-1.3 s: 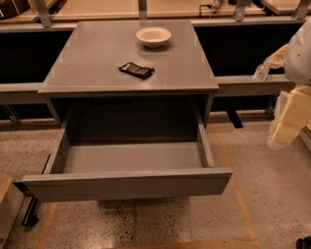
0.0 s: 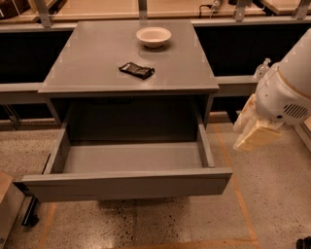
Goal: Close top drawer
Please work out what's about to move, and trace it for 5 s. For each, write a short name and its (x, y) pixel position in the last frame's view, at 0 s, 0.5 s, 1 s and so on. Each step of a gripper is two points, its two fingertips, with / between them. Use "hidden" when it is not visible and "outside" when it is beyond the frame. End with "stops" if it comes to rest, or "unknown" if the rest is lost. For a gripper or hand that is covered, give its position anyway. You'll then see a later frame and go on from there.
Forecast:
grey top drawer: (130, 152) (130, 152) (130, 152) (130, 152) (130, 152) (130, 148) (130, 139) (130, 138) (130, 128) (130, 127) (130, 124)
robot gripper with yellow fingers: (236, 128)/(236, 148) (228, 150)/(229, 159) (220, 163)/(221, 168) (212, 170)/(213, 176) (207, 176)/(209, 180) (204, 178)/(206, 183) (195, 165)/(196, 170) (192, 158)/(193, 163) (187, 145)/(189, 150) (186, 143)/(187, 147) (184, 134)/(185, 138)

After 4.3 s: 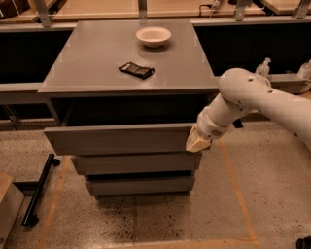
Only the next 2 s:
robot gripper with yellow fingers: (187, 145)/(188, 150) (184, 137)/(186, 141) (183, 134)/(185, 139) (183, 133)/(185, 141) (182, 128)/(185, 147)

